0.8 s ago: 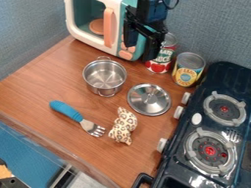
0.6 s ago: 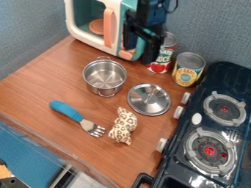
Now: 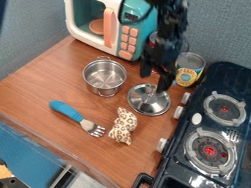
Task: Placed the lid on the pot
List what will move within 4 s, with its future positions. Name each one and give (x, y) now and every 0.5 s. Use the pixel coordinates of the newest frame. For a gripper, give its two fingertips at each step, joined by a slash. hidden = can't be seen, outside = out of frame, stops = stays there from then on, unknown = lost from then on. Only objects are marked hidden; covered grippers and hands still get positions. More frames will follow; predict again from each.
silver pot lid: (149, 99) (149, 99) (149, 100) (148, 100) (145, 82) (124, 61) (111, 66) (109, 72) (111, 73)
black robot gripper: (144, 77)/(160, 92) (143, 89)/(159, 104) (144, 95)/(155, 105) (145, 99)/(150, 103) (140, 83)/(145, 85) (118, 62)/(123, 64) (107, 66)/(111, 68) (106, 73)/(110, 75) (106, 74)/(113, 77)

